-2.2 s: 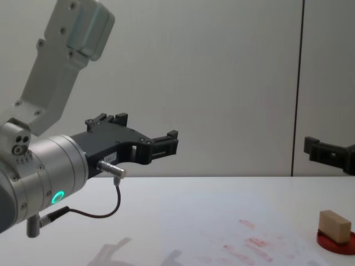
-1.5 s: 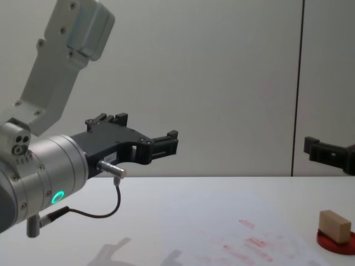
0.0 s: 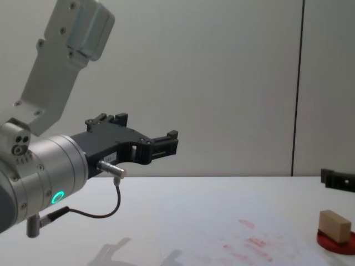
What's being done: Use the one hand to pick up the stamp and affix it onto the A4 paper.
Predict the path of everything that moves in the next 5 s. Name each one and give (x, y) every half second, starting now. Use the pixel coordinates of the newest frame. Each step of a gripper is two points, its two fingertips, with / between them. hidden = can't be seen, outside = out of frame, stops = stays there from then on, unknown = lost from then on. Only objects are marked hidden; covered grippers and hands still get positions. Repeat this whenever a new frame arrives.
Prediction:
wooden block stamp: (334, 227) (334, 227) (334, 227) (334, 227) (334, 228) (335, 230) (331, 212) (313, 177) (286, 175) (267, 200) (261, 213)
round red ink pad: (340, 242) (340, 242) (340, 242) (339, 241) (338, 241) (338, 241) (335, 238) (329, 234) stops
right gripper: (324, 176)/(354, 169) (318, 192)/(354, 187) (318, 204)/(354, 199) (322, 214)/(346, 210) (324, 219)/(339, 217) (325, 221)/(340, 219) (321, 203)/(336, 200) (306, 168)/(320, 166) (279, 167)/(293, 164) (259, 193)/(273, 189) (253, 207)/(267, 203)

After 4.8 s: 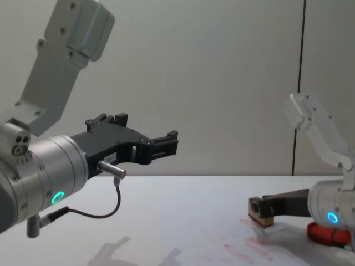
wooden block stamp: (261, 212) (260, 214) (261, 214) (259, 213) (258, 211) (258, 198) (264, 150) (295, 156) (327, 199) (332, 219) (332, 220)
right gripper: (254, 206)/(267, 202) (253, 209)/(266, 205) (253, 209)/(266, 205) (252, 206)/(265, 203) (250, 205)/(263, 201) (250, 191)/(264, 188) (257, 143)/(270, 140) (289, 148)/(302, 145) (319, 191)/(334, 189) (319, 211)/(345, 207) (310, 196)/(354, 189)

